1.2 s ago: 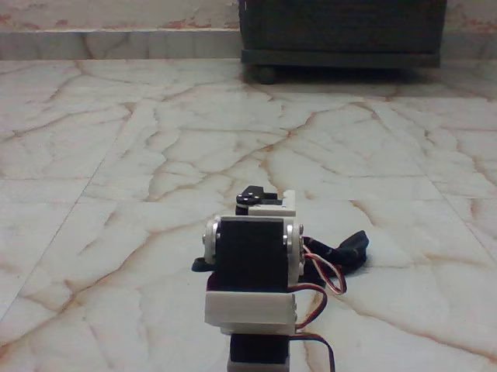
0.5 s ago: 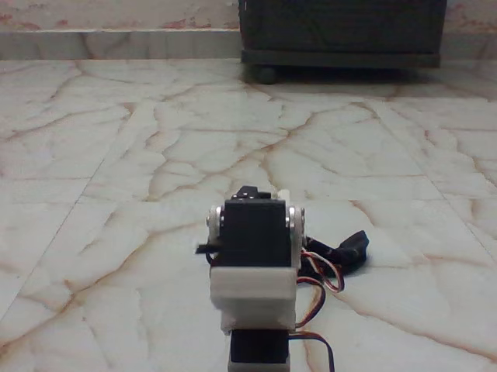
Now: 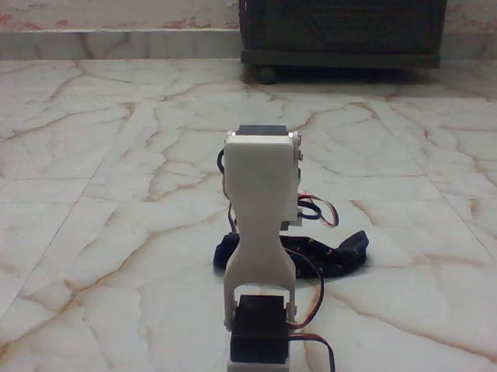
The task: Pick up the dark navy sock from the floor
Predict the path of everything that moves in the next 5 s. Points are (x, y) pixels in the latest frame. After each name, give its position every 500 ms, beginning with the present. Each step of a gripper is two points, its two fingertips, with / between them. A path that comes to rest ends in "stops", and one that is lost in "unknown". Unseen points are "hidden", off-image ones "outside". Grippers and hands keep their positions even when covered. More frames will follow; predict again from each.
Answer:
dark navy sock: (291, 255) (291, 255) (291, 255) (291, 255) (285, 253) (271, 248) (256, 243) (252, 224) (265, 183) (269, 166) (260, 183)
gripper: (282, 177)/(282, 177) (279, 251)/(278, 247) (287, 269)/(289, 263) (287, 296)/(289, 291) (287, 295)/(287, 295) (282, 268)/(282, 268) (262, 261)/(262, 261) (257, 234)/(257, 234) (276, 203)/(276, 203) (290, 191)/(290, 191) (289, 189)/(289, 189)

